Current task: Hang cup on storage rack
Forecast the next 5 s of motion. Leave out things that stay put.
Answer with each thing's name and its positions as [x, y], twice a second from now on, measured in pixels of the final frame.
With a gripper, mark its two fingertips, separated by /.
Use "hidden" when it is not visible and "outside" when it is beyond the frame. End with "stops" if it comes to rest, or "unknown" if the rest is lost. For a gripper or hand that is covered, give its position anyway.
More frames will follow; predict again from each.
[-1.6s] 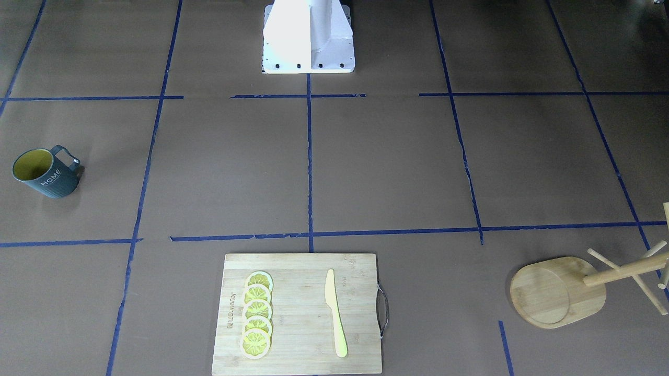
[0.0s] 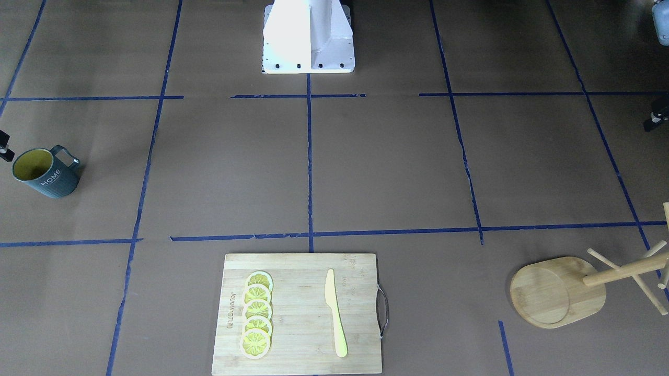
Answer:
blue mug: [48, 172] [48, 172] [50, 171] [55, 165] [62, 160] [170, 157] [254, 157] [286, 167] [317, 175] stops
robot's left gripper: outside/[644, 131] outside/[643, 131] outside/[644, 131] outside/[642, 130] outside/[641, 129] outside/[641, 129] outside/[641, 129] outside/[641, 128] outside/[641, 128] outside/[641, 128] [645, 125]/[603, 114]
robot's right gripper: [9, 159]/outside [29, 178]/outside [32, 177]/[0, 179] [25, 174]/[22, 174] [34, 160]/[32, 160] [129, 150]/[127, 150] [249, 152]/[247, 152] [299, 165]/[297, 165] [298, 166]/[296, 165] [306, 165]/[287, 160] [305, 160]/[267, 149]

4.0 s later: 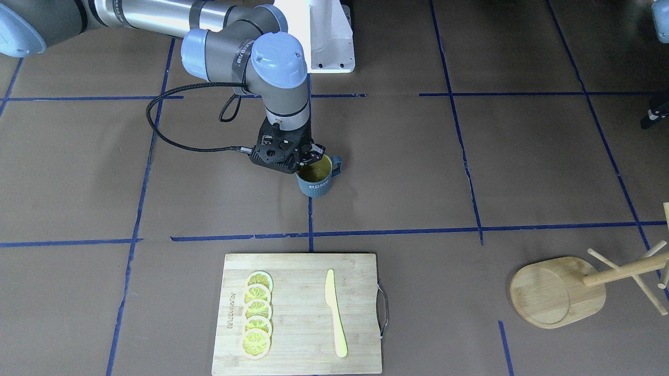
robot's left gripper: outside/[641, 128] outside/[641, 128] [648, 126]/[606, 115] [555, 114]/[515, 98] [463, 122]/[428, 97] [410, 167]/[385, 136] [382, 175]/[359, 144] [360, 168]/[340, 140] [347, 166]/[327, 139] [341, 168]/[322, 143] [343, 176]/[324, 152]
robot's right gripper: [298, 166]/[296, 166] [306, 165]/[287, 160] [306, 159]/[268, 149] [259, 168]/[218, 158] [194, 181]/[150, 175] [138, 190]/[91, 187] [116, 195]/[68, 193] [115, 196]/[66, 193] stops

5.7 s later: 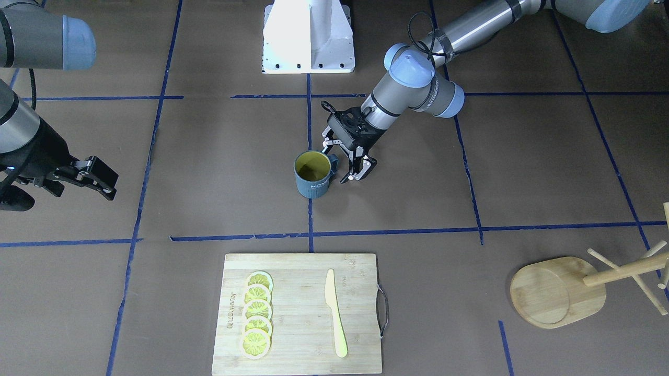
blue mug: [315, 174] [315, 175] [316, 176] [370, 203] [423, 230] [481, 256] [560, 273] [613, 286] [633, 294] [644, 303] [644, 312]
robot's left gripper: [341, 180]/[323, 156] [339, 178]/[322, 157] [332, 173]/[327, 167] [342, 178]/[335, 172] [392, 212]/[384, 208] [457, 228]/[452, 227] [517, 237]/[518, 239] [578, 266]/[587, 269] [613, 266]/[626, 268] [615, 276]/[628, 278] [611, 290]/[624, 293]

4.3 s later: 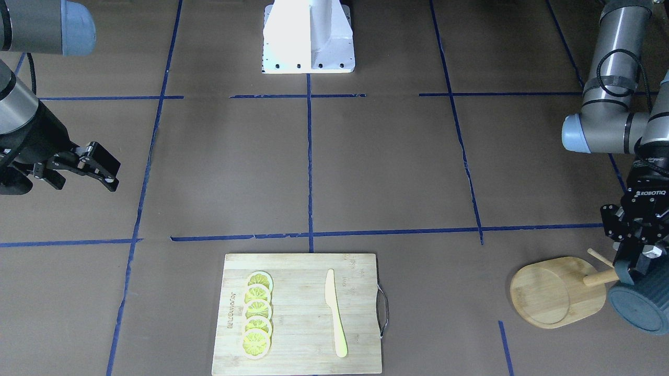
blue mug: [644, 299] [644, 308] [645, 317] [645, 326] [648, 319] [650, 311] [650, 305] [650, 300] [650, 294] [648, 289] [647, 285]
robot's left gripper: [616, 270]/[630, 272] [612, 282]/[625, 285] [612, 301]/[625, 305] [616, 304]/[629, 308] [619, 297]/[632, 300] [625, 285]/[638, 288] [627, 276]/[641, 279] [628, 273]/[641, 276] [627, 271]/[640, 273] [627, 263]/[640, 266] [627, 261]/[641, 263]

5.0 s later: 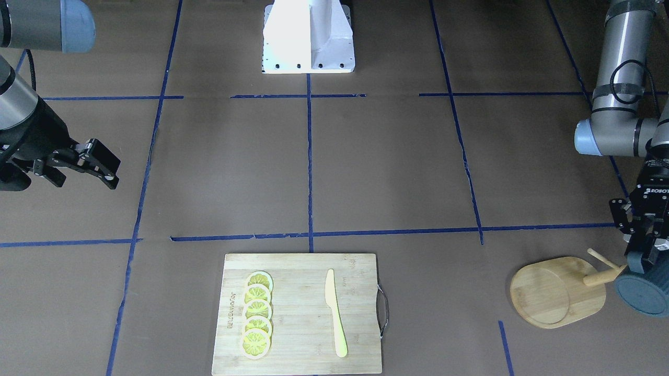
robot's left gripper: [627, 261]/[640, 263] [627, 260]/[642, 263] [627, 262]/[641, 265] [627, 263]/[641, 266] [617, 256]/[655, 265] [607, 231]/outside [664, 201]/outside outside outside outside outside
robot's right gripper: [115, 184]/[65, 183] [115, 184]/[65, 183] [115, 184]/[65, 183] [115, 184]/[66, 183] [115, 184]/[65, 183] [114, 185]/[64, 183] [99, 178]/[49, 176] [79, 177]/[30, 174] [40, 180]/outside outside outside

